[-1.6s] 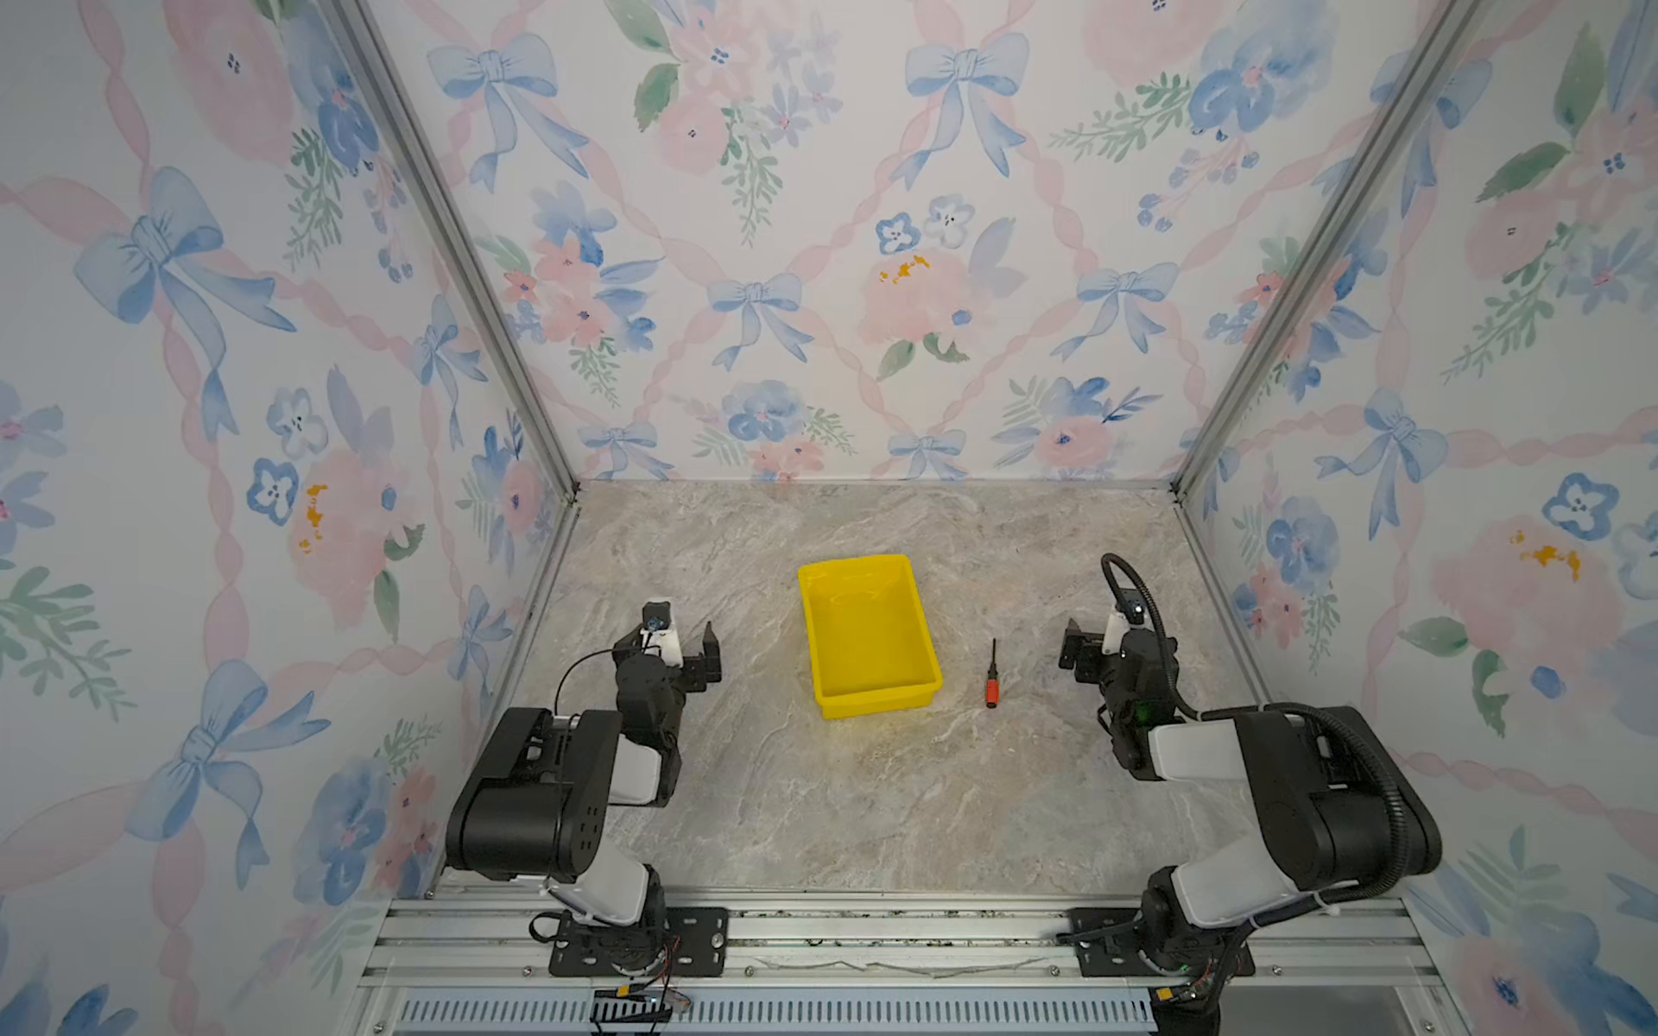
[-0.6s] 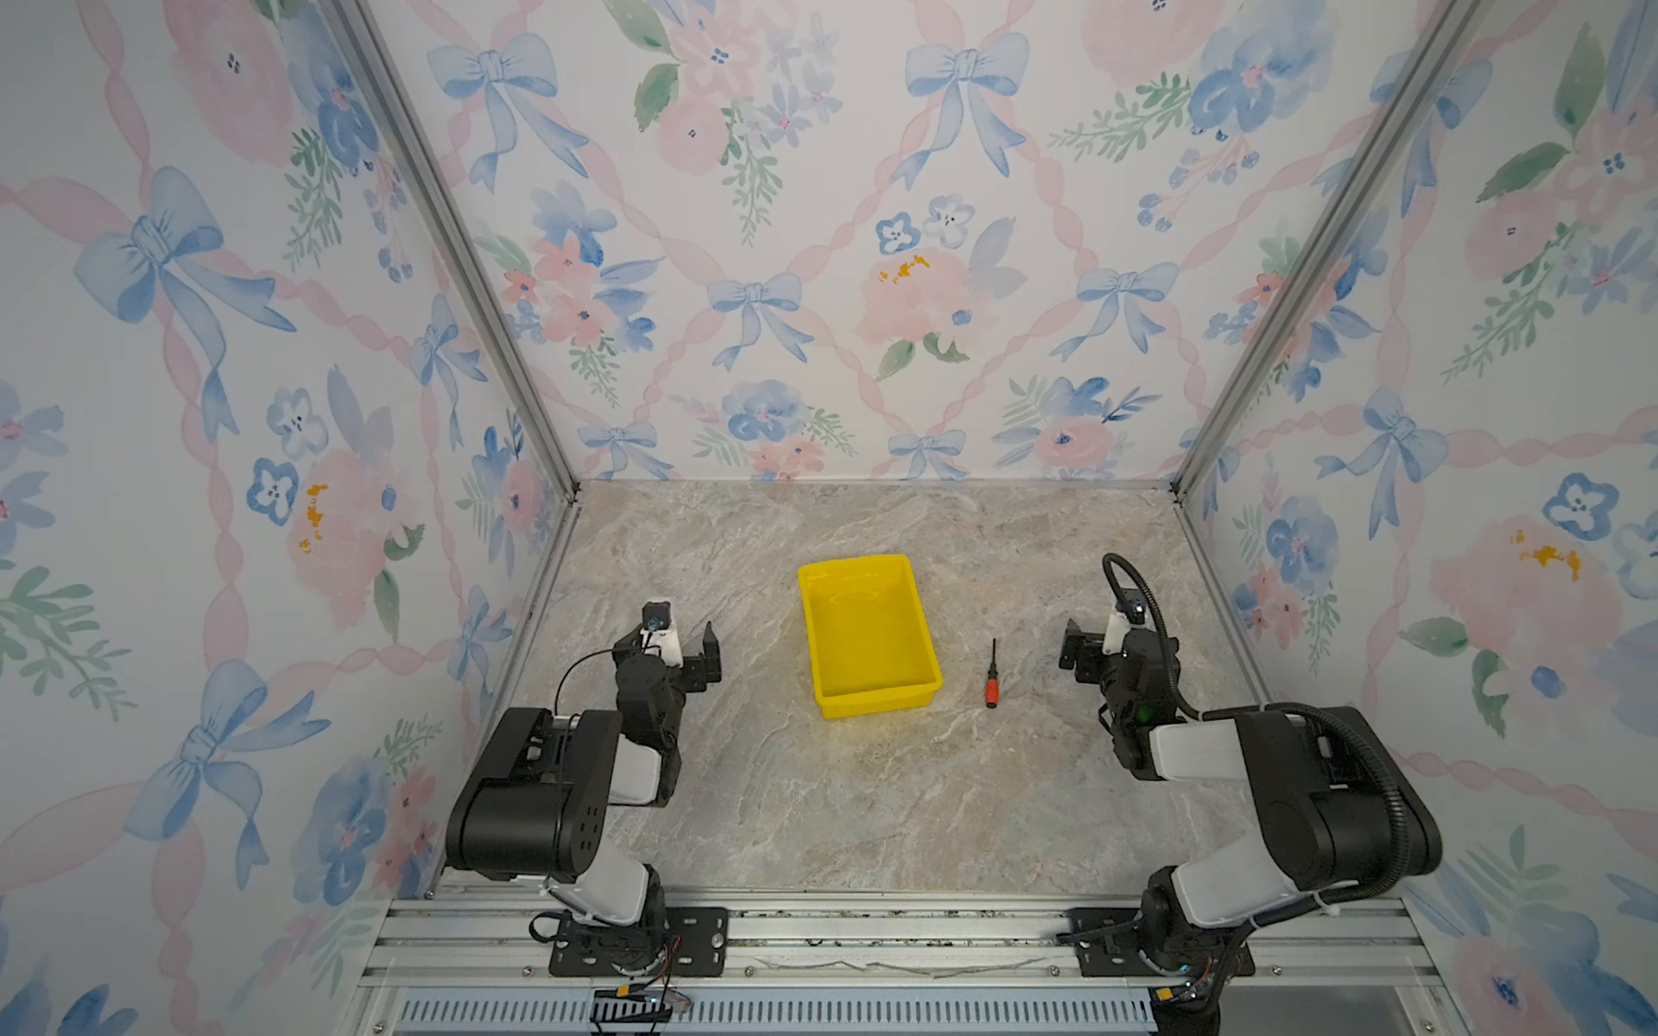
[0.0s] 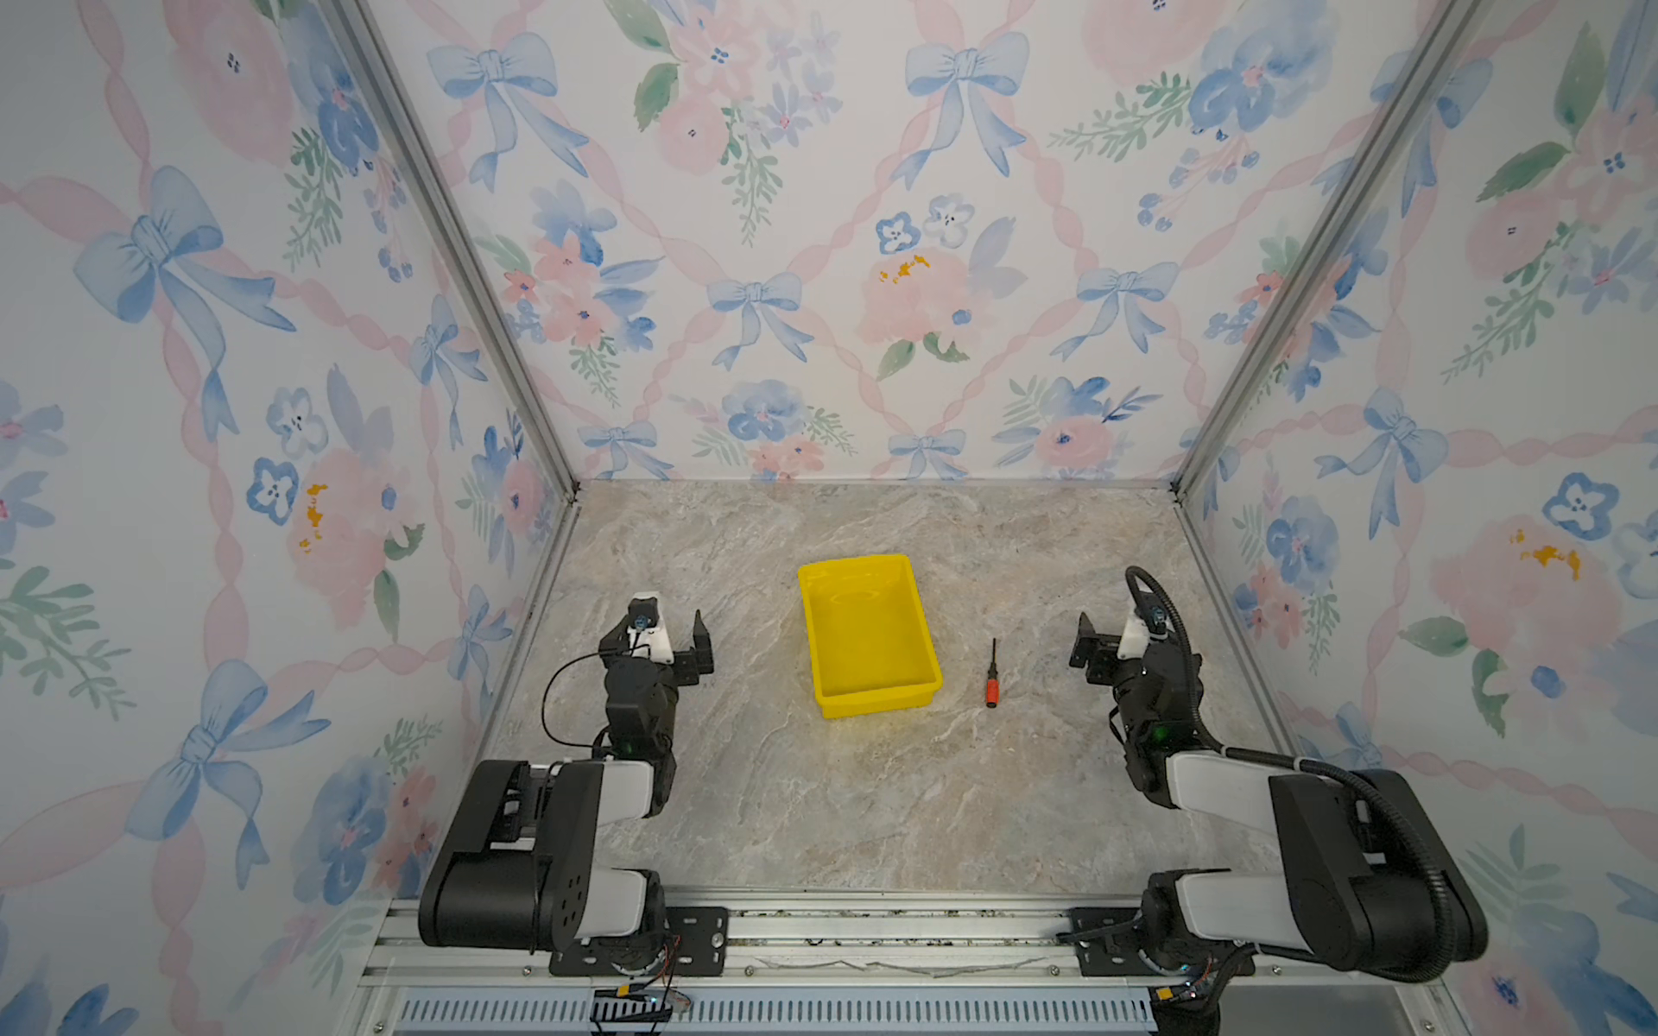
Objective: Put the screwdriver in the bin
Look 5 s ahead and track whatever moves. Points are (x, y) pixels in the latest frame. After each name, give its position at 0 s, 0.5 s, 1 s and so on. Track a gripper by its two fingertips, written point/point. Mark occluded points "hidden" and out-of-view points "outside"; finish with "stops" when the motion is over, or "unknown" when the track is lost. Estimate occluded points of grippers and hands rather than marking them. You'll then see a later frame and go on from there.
orange-handled screwdriver: (992, 676) (992, 676) (992, 676) (992, 676) (992, 676) (992, 676) (992, 676) (992, 676) (995, 679) (995, 684) (976, 632)
left gripper: (624, 614)/(697, 611) (634, 602)/(703, 599) (644, 590)/(710, 587) (699, 590)/(752, 598) (781, 609)/(821, 623) (810, 625)/(844, 643) (819, 640)/(852, 658) (819, 642)/(852, 658) (813, 645)/(847, 663) (806, 650)/(839, 668) (799, 652)/(834, 670)
right gripper: (1083, 614)/(1153, 616) (1089, 611)/(1153, 612) (1096, 607)/(1153, 608) (1059, 622)/(1109, 622) (1002, 649)/(1047, 649) (969, 666)/(1015, 666) (971, 679)/(1009, 679) (979, 681)/(1003, 681) (987, 684)/(1005, 684) (987, 689)/(1005, 689) (968, 638)/(987, 638)

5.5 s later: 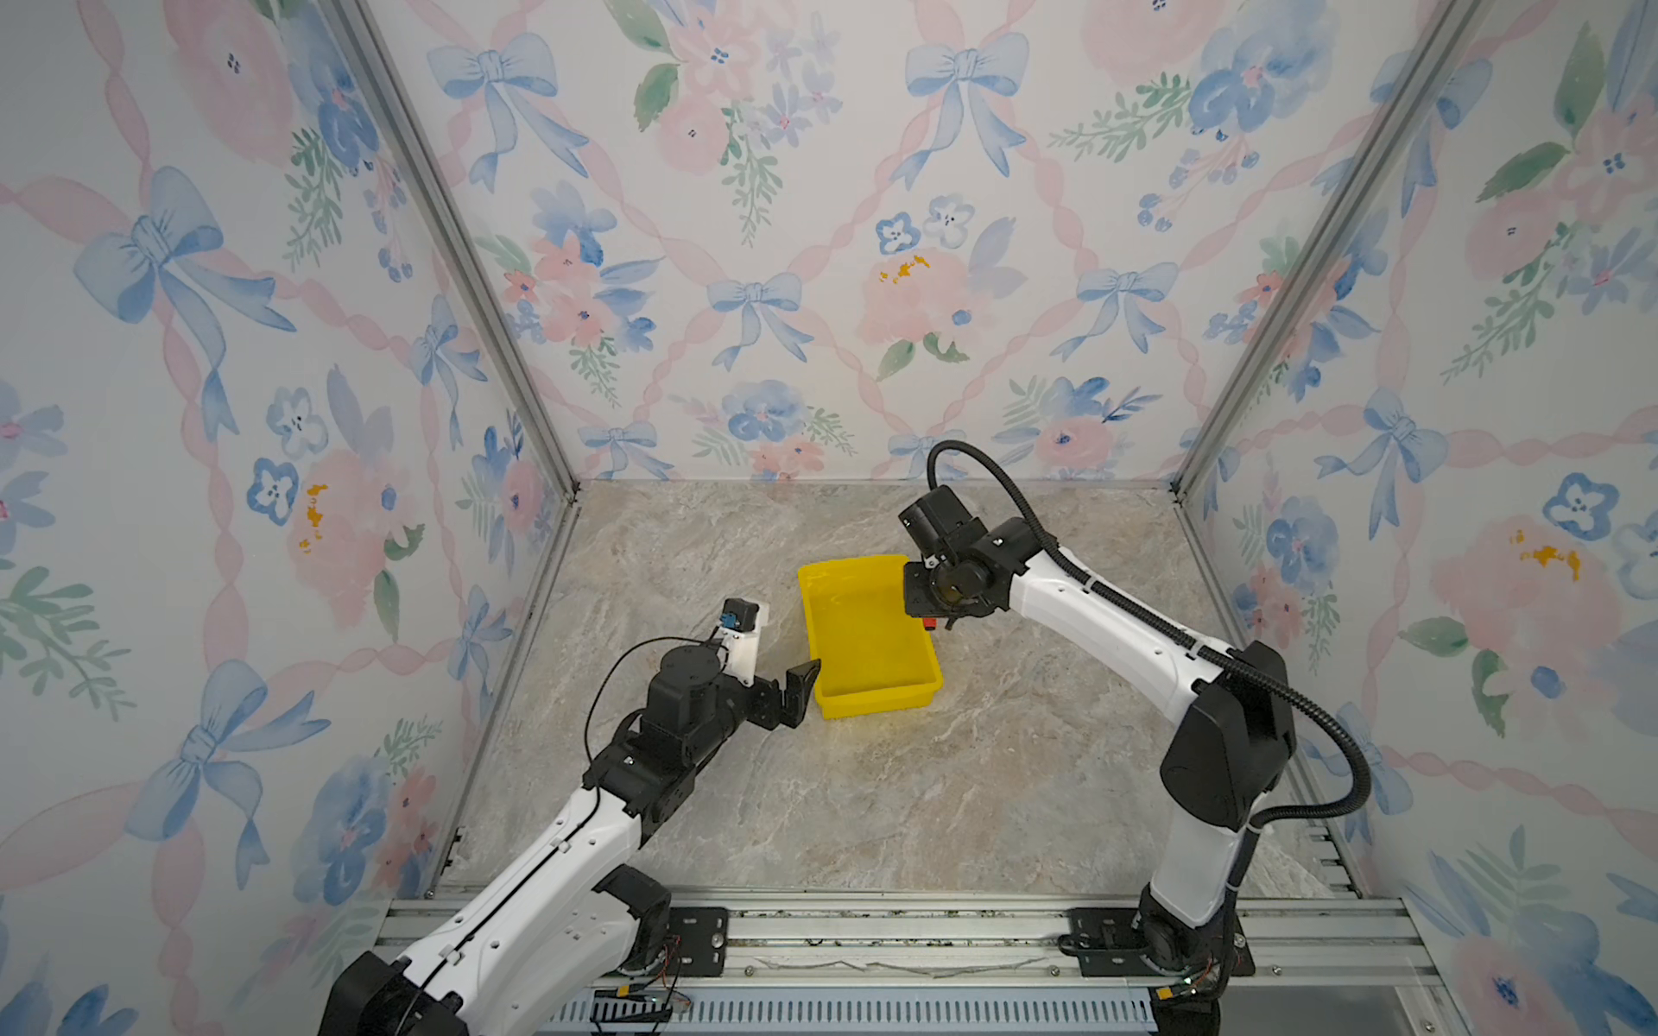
orange-handled screwdriver: (930, 601) (868, 629) (860, 647) stops
left gripper: (785, 647)/(821, 660) (772, 642)/(813, 655) (770, 642)/(812, 655) (765, 640)/(806, 653) (763, 640)/(804, 651) (762, 640)/(803, 650) (762, 640)/(803, 650) (760, 637)/(802, 647) (739, 637)/(786, 646) (707, 637)/(759, 642) (653, 651)/(717, 649)
right gripper: (920, 609)/(938, 609) (860, 635)/(878, 635) (849, 652)/(867, 652) (847, 659)/(866, 659) (843, 659)/(867, 659) (839, 657)/(868, 657) (834, 648)/(874, 648) (847, 627)/(892, 627) (922, 632)/(970, 633) (1023, 637)/(1072, 640) (1062, 664)/(1120, 667)

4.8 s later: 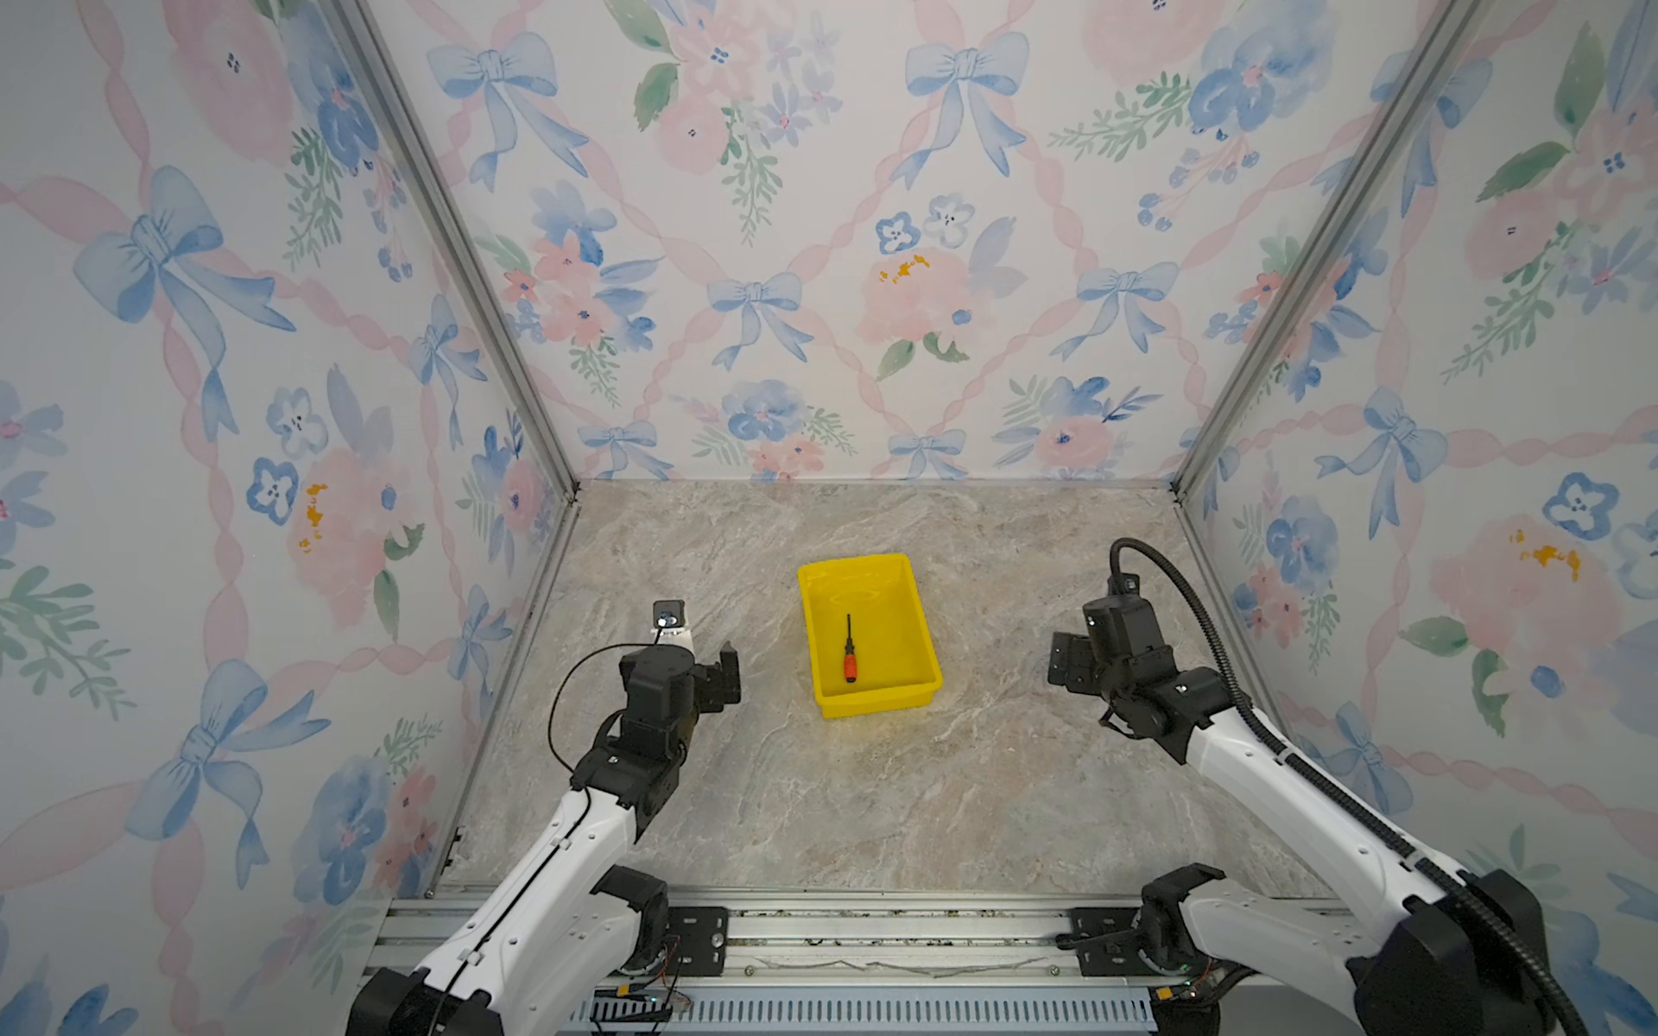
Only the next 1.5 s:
left gripper: (668, 642)/(728, 642) (636, 661)/(705, 656) (617, 661)/(690, 654) (627, 627)/(697, 622)
right gripper: (1054, 660)/(1109, 663) (1070, 668)/(1132, 671) (1073, 654)/(1140, 657) (1060, 611)/(1127, 614)

